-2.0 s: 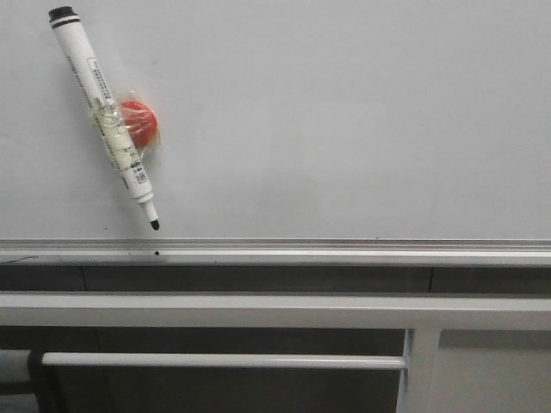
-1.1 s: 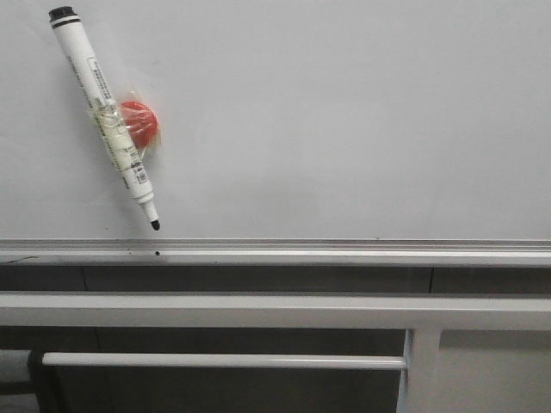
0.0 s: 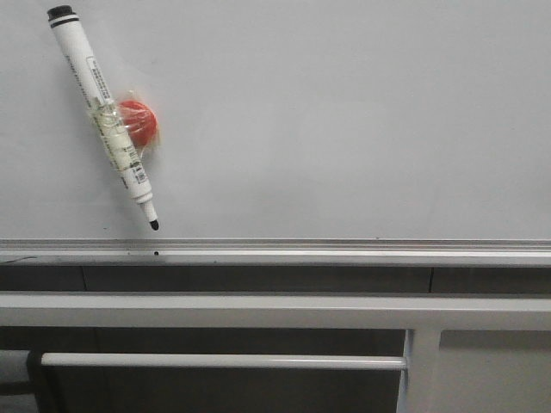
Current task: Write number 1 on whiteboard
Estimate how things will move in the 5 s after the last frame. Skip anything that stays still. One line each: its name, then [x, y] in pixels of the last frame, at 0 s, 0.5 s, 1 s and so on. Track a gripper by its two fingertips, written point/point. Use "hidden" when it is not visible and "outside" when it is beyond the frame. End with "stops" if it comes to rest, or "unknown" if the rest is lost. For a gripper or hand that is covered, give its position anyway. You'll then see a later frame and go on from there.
white marker with red magnet: [110, 115] [110, 115] [110, 115] [110, 115] [110, 115] [110, 115] [110, 115] [110, 115] [110, 115] [92, 136] [104, 188]
left gripper: outside outside outside outside [69, 155]/[0, 176] [122, 181]/[26, 218] [150, 215]/[65, 238] [166, 197]/[97, 203] [163, 180]/[106, 174] [148, 189]/[107, 177] [154, 250]/[142, 252]

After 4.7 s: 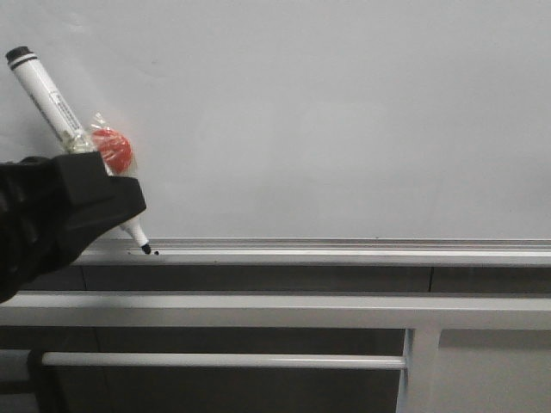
white marker with red magnet: [84, 146] [122, 203] [201, 212] [297, 226] [170, 167] [160, 174] [139, 196] [141, 197] [143, 196] [143, 179] [143, 162]
left gripper: [141, 194]/[107, 181] [168, 273]/[167, 281] [226, 293]/[243, 307] [273, 288]/[285, 316] [140, 227]/[152, 264] [127, 229]/[138, 268] [96, 238]/[103, 284] [99, 234]/[104, 281] [101, 231]/[105, 278] [68, 173]/[72, 230] [35, 114]/[39, 182]
right gripper: outside outside outside outside outside outside [323, 127]/[353, 120] [212, 126]/[249, 122] [132, 163]/[168, 155] [138, 147]/[168, 141] [145, 130]/[168, 127]

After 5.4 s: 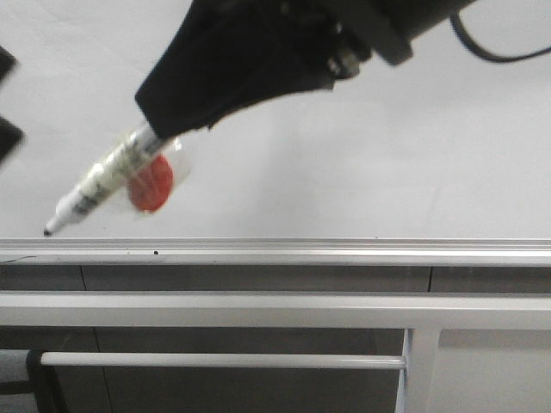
white marker with red magnet: [143, 149] [175, 72] [272, 56] [399, 65] [426, 30] [412, 116] [388, 169] [351, 246] [277, 246] [258, 213] [251, 205]
left gripper: [9, 67]/[13, 144] outside outside outside outside outside outside outside outside [56, 157]/[53, 256] [115, 147]/[117, 240]
right gripper: [150, 116]/[168, 116] [193, 35]/[209, 36] [311, 20]/[324, 23] [461, 28]/[472, 33] [484, 0]/[493, 2] [451, 95]/[461, 97] [445, 142]/[457, 143] [423, 214]/[437, 210] [324, 209]/[339, 207] [294, 175]/[311, 174] [286, 167]/[302, 167]

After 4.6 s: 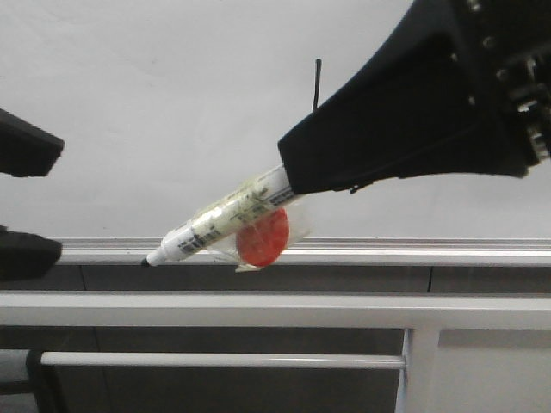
white marker with red magnet: [254, 206] [250, 205] [237, 184] [227, 172] [226, 175] [227, 169] [227, 167] [222, 169] [188, 130] [136, 76] hidden
left gripper: [56, 157]/[53, 256] [129, 147]/[131, 238] [161, 143]/[163, 232] [169, 146]/[171, 232] [177, 153]/[179, 234] [177, 168]/[178, 221] [174, 173]/[175, 216] [168, 180]/[168, 221] [132, 164]/[137, 202] [83, 134]/[91, 169] outside
right gripper: [288, 168]/[305, 168] [285, 166]/[301, 166] [272, 141]/[290, 143] [263, 126]/[283, 129] [262, 128]/[282, 132] [263, 125]/[283, 129] [263, 120]/[291, 122] [259, 108]/[310, 105] outside outside outside

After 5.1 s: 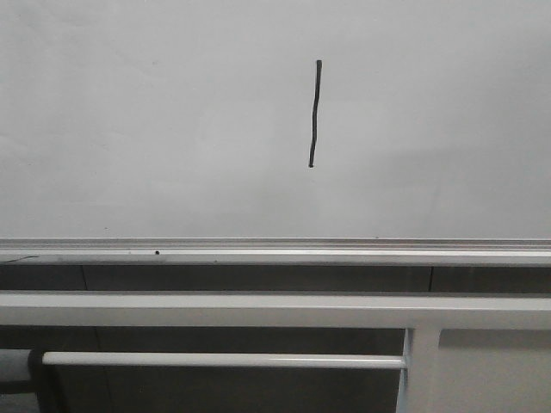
white marker with red magnet: hidden hidden hidden [22, 52] [67, 97] [110, 134] [123, 135] [112, 125] [103, 119] [109, 125] [103, 128]
left gripper: outside outside outside [28, 110]/[33, 118] [73, 161]/[78, 166] [117, 198]/[105, 242] [131, 200]/[124, 267] [123, 189]/[136, 238] [118, 180]/[145, 215] [126, 185]/[162, 221] [124, 190]/[163, 226]

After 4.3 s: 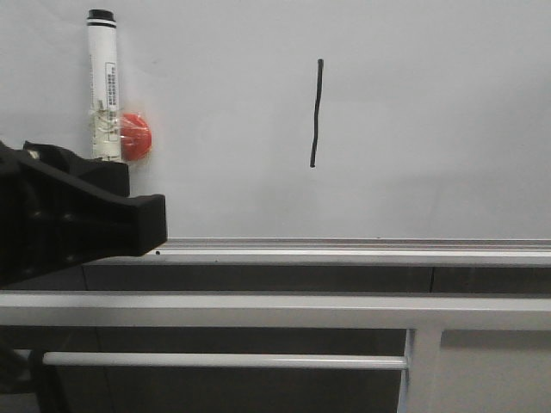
white marker with red magnet: [111, 123] [105, 127] [99, 131] [82, 136] [77, 121] [93, 128] [100, 125] stops
left gripper: [127, 182]/[162, 219] [125, 188]/[163, 224] [123, 194]/[164, 229] [112, 194]/[162, 210] [105, 176]/[163, 183] [119, 181]/[174, 187] [121, 175]/[172, 173] [118, 175]/[172, 176] [106, 174]/[168, 178] [87, 172]/[147, 186] outside

